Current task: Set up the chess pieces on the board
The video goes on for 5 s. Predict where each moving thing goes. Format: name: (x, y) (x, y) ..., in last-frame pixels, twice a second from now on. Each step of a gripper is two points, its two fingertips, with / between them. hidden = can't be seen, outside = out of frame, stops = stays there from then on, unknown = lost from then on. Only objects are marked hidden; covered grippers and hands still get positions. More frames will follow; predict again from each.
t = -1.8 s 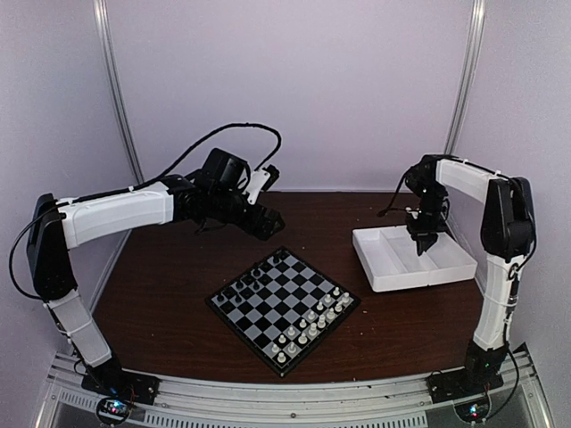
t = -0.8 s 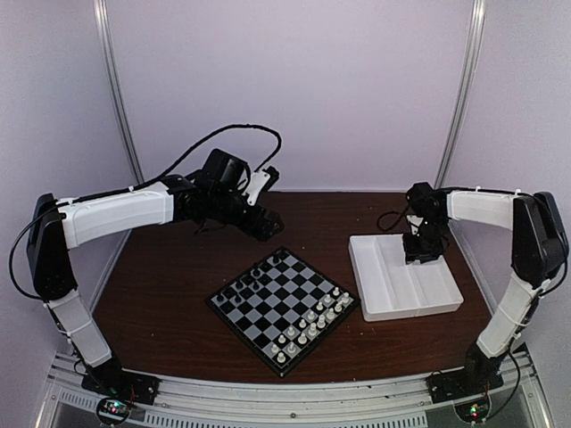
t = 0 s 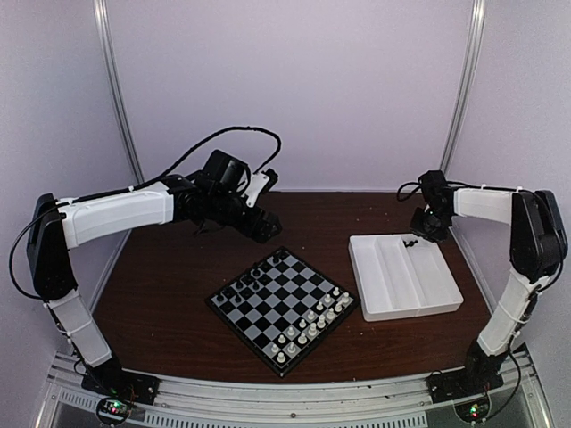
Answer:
black chess pawn: (409, 244) (409, 244) hidden hidden (415, 256) (414, 263) (414, 263) (415, 265) (424, 251) (401, 233) (367, 216)
black chess pawn: (414, 242) hidden hidden hidden hidden hidden hidden hidden (424, 245) (402, 227) (368, 209)
left gripper: (272, 235)/(281, 228) (271, 235)/(280, 228) (271, 235)/(280, 228) (271, 236)/(280, 229) (271, 238)/(280, 231) (271, 239)/(280, 232) (271, 239)/(280, 232) (271, 239)/(280, 232) (276, 240)/(285, 232) (298, 239)/(307, 232) (326, 238)/(334, 231)
right gripper: (414, 233)/(426, 239) (405, 241)/(417, 247) (404, 241)/(414, 248) (408, 245)/(415, 249) (413, 254)/(419, 258) (412, 261)/(421, 265) (411, 261)/(420, 264) (412, 260)/(417, 262) (421, 244)/(426, 247) (400, 225)/(404, 229) (367, 207)/(370, 211)

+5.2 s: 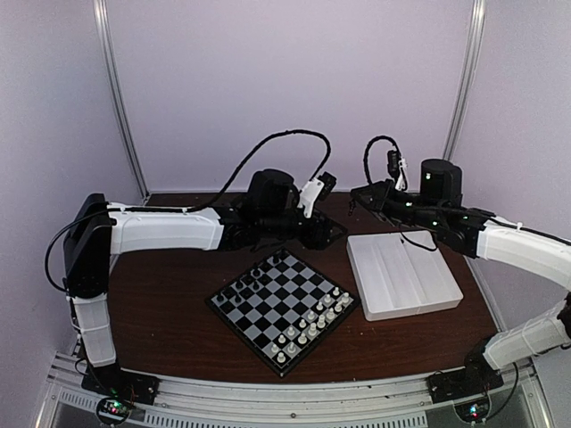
black chess pawn: (352, 208) (347, 216) (346, 219) (347, 229) (367, 258) (352, 286) hidden hidden hidden (248, 318) (249, 318)
black chess pawn: (352, 201) (348, 209) (348, 212) (364, 218) hidden (415, 235) (405, 237) stops
left gripper: (339, 238)/(347, 230) (344, 232)/(350, 224) (344, 228)/(346, 224) (347, 234)/(350, 230) (366, 263)/(369, 259) (350, 289)/(354, 286) (284, 299)/(290, 296) (256, 311)/(262, 309) (249, 316)/(255, 313) (246, 319)/(253, 316) (245, 319)/(254, 316)
right gripper: (352, 198)/(354, 203) (346, 206)/(350, 211) (345, 209)/(350, 214) (369, 214)/(372, 220) (402, 227)/(404, 233) (414, 231)/(417, 237) (404, 233)/(406, 239) stops

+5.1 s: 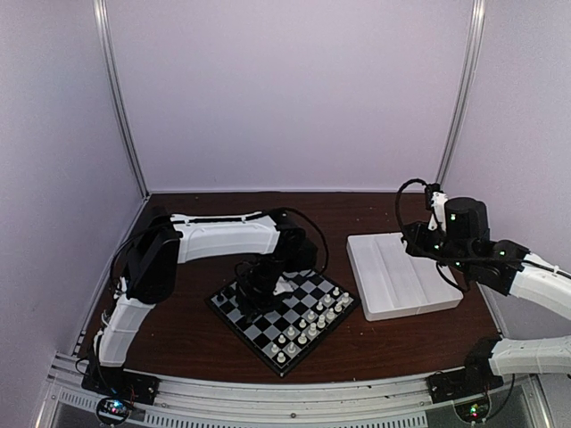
black chess pawn: (403, 239) (400, 241) (352, 255) (298, 272) (275, 292) (270, 295) stops
left gripper: (244, 319)/(255, 316) (259, 310)/(268, 306) (244, 271)/(254, 266) (239, 276)/(248, 269) (234, 269)/(242, 263) (230, 269)/(239, 263) (230, 269)/(239, 263) (230, 269)/(239, 263) (235, 283)/(245, 276) (256, 293)/(267, 286) (266, 297)/(276, 291)
right gripper: (402, 235)/(405, 241) (399, 237)/(401, 243) (351, 249)/(354, 256) (297, 267)/(300, 272) (273, 289)/(277, 293) (269, 292)/(273, 296) (268, 292)/(273, 297) (268, 290)/(274, 298) (299, 256)/(307, 266) (357, 235)/(362, 245) (382, 236)/(387, 245)

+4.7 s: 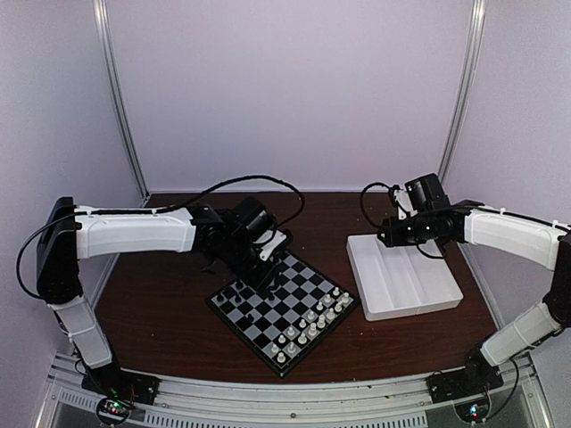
black chess pawn: (270, 296) (270, 296) (270, 296) (270, 296) (272, 288) (273, 282) (274, 276) stops
left gripper: (266, 294)/(276, 287) (266, 299)/(277, 293) (266, 298)/(275, 294) (267, 297)/(273, 294) (270, 289)/(275, 287) (271, 283)/(276, 280) (271, 277)/(276, 274) (271, 273)/(276, 271) (270, 273)/(276, 270) (270, 272)/(279, 268) (273, 265)/(282, 262)
right gripper: (377, 233)/(382, 242) (384, 238)/(389, 247) (385, 237)/(390, 247) (383, 236)/(388, 246) (384, 236)/(388, 246) (386, 237)/(390, 246) stops

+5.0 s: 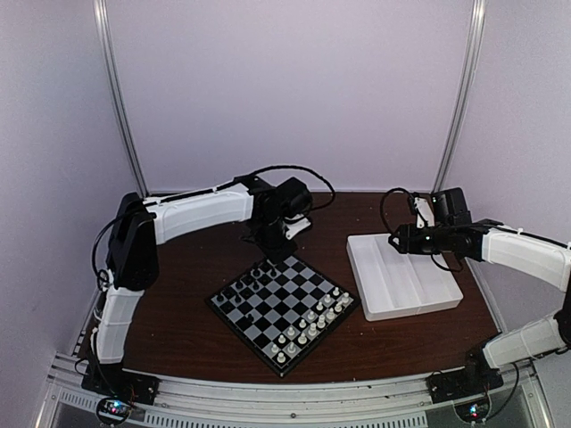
black chess pawn: (250, 318) (250, 318) (250, 318) (250, 318) (250, 318) (250, 318) (250, 318) (254, 311) (277, 271) (280, 265) (281, 263)
left gripper: (274, 263)/(283, 259) (260, 296)/(270, 292) (248, 318)/(258, 314) (247, 320)/(257, 317) (246, 320)/(255, 317) (247, 319)/(254, 317) (247, 319)/(253, 316) (252, 312)/(258, 309) (274, 271)/(280, 269) (277, 265)/(283, 263) (279, 264)/(285, 262)
right gripper: (389, 238)/(393, 247) (388, 241)/(393, 250) (389, 250)/(394, 259) stops

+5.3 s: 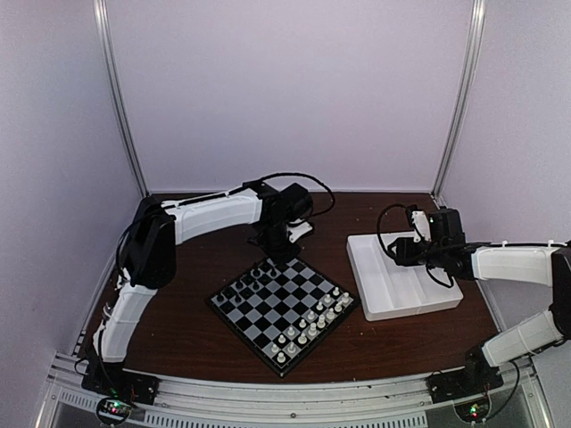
black chess pawn: hidden hidden hidden (402, 241) (402, 241) (402, 241) (402, 241) (405, 239) (412, 236) (417, 235) (403, 259)
left gripper: (279, 266)/(285, 263) (278, 267)/(286, 263) (280, 261)/(289, 258) (276, 237)/(286, 232) (268, 227)/(278, 220) (265, 223)/(275, 215) (266, 223)/(275, 215) (270, 226)/(279, 218) (272, 228)/(281, 220) (275, 230)/(284, 223) (285, 241)/(295, 234)
right gripper: (387, 248)/(393, 257) (387, 248)/(393, 257) (387, 248)/(393, 257) (403, 236)/(407, 244) (416, 232)/(421, 239) (406, 236)/(412, 242) (400, 238)/(406, 244) (402, 237)/(407, 242) (410, 234)/(414, 238) (416, 233)/(420, 236) (402, 256)/(406, 260)

